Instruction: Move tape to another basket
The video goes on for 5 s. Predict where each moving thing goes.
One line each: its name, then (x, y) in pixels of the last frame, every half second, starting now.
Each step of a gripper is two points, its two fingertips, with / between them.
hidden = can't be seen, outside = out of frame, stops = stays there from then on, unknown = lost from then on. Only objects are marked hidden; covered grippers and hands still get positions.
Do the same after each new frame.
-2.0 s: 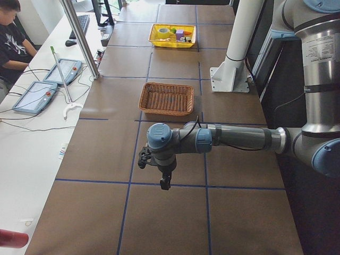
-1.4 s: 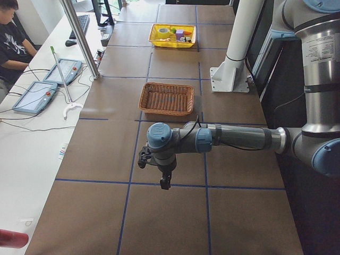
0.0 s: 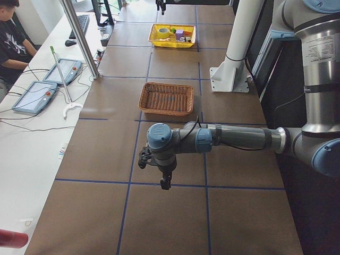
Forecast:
yellow tape roll: (164, 33) (164, 33) (164, 33) (164, 33) (164, 33) (164, 33) (163, 33) (161, 31) (158, 30) stops
robot's left gripper: (169, 186)/(173, 168) (169, 186)/(173, 167) (169, 186)/(173, 167) (169, 186)/(173, 167) (169, 186)/(173, 168) (169, 186)/(173, 168) (169, 186)/(173, 168) (168, 185)/(172, 166) (152, 172)/(160, 155) (140, 156)/(149, 140) (144, 135)/(151, 121)
robot's right gripper: (163, 15)/(158, 11) (160, 21)/(156, 17) (160, 27)/(156, 23) (161, 30)/(157, 26) (162, 31)/(158, 28) (162, 32)/(159, 29) (161, 32)/(160, 31) (159, 30)/(159, 29) (156, 28)/(155, 27) (154, 29)/(154, 28) (155, 30)/(155, 31)

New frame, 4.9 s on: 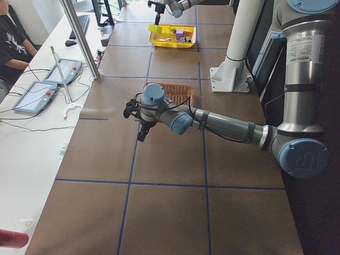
yellow tape roll: (155, 29) (162, 30) (169, 31) (177, 30) (186, 29) (189, 28) (189, 28) (191, 29) (194, 29) (196, 30) (197, 30)
robot's left gripper: (143, 138)/(150, 123) (154, 112)/(157, 97) (161, 88)/(162, 73) (172, 69)/(172, 53) (184, 51)/(183, 35) (194, 38)/(192, 23) (196, 34)/(195, 19) (196, 33)/(195, 18) stops
robot's right gripper: (155, 30)/(155, 30) (159, 32)/(159, 33) (166, 34)/(166, 35) (174, 35)/(173, 37) (184, 34)/(183, 36) (188, 35)/(187, 37) (187, 35)/(186, 38) (189, 37)/(188, 39) (192, 37)/(191, 39) stops

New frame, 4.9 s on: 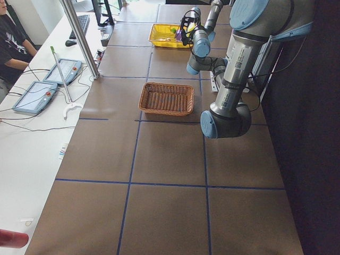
yellow tape roll: (197, 30) (197, 30) (197, 30) (197, 31) (198, 31) (197, 31) (195, 30) (186, 38) (175, 54) (171, 70) (168, 87)
robot's left gripper: (198, 31)/(196, 16) (198, 32)/(196, 17) (198, 31)/(196, 17) (197, 26)/(196, 20) (197, 25)/(197, 22) (197, 24)/(197, 21) (196, 23)/(196, 19) (186, 29)/(185, 26) (170, 49)/(170, 46) (163, 68)/(163, 65) (163, 85)/(162, 82)
robot's right gripper: (194, 38)/(193, 40) (195, 38)/(194, 41) (195, 38)/(194, 41) (195, 38)/(194, 41) (195, 36)/(193, 41) (196, 31)/(192, 43) (196, 30)/(192, 42) (193, 29)/(190, 40) (179, 30)/(179, 36) (169, 32)/(170, 32) (165, 28)/(165, 25)

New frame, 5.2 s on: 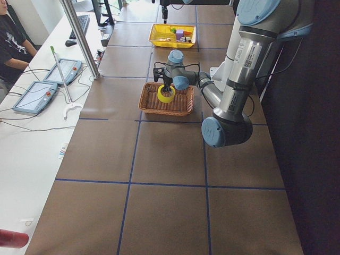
yellow tape roll: (166, 94) (168, 96) (169, 99) stops
robot's left gripper: (165, 91)/(165, 89) (171, 98)/(171, 93) (167, 99)/(170, 89) (154, 115)/(161, 104) (148, 147)/(158, 134) (158, 178)/(164, 160) (168, 193)/(172, 174) (170, 193)/(174, 174) (173, 194)/(176, 174) stops
robot's right gripper: (165, 24)/(163, 19) (164, 16)/(162, 11) (166, 10)/(162, 6) (169, 3)/outside (175, 1)/outside (177, 2)/outside stops

